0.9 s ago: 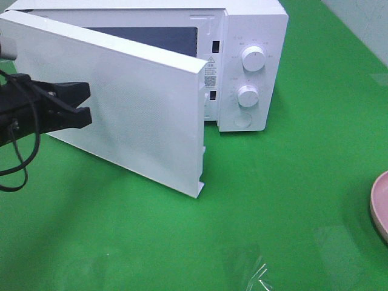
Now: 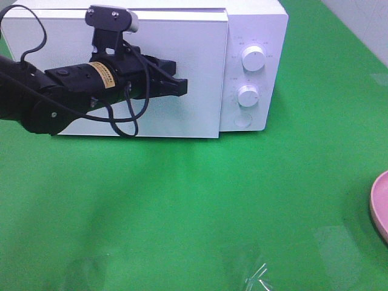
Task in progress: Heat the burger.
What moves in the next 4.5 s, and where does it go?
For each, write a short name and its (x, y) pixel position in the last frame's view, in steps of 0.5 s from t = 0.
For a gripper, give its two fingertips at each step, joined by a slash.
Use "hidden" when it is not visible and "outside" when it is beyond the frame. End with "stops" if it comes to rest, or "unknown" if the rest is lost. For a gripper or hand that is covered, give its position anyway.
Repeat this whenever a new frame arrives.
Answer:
black robot gripper: (186, 87)/(175, 67) (201, 87)/(188, 69) (206, 106)/(186, 83) (190, 180)/(130, 161) (100, 174)/(39, 154) outside outside outside outside outside

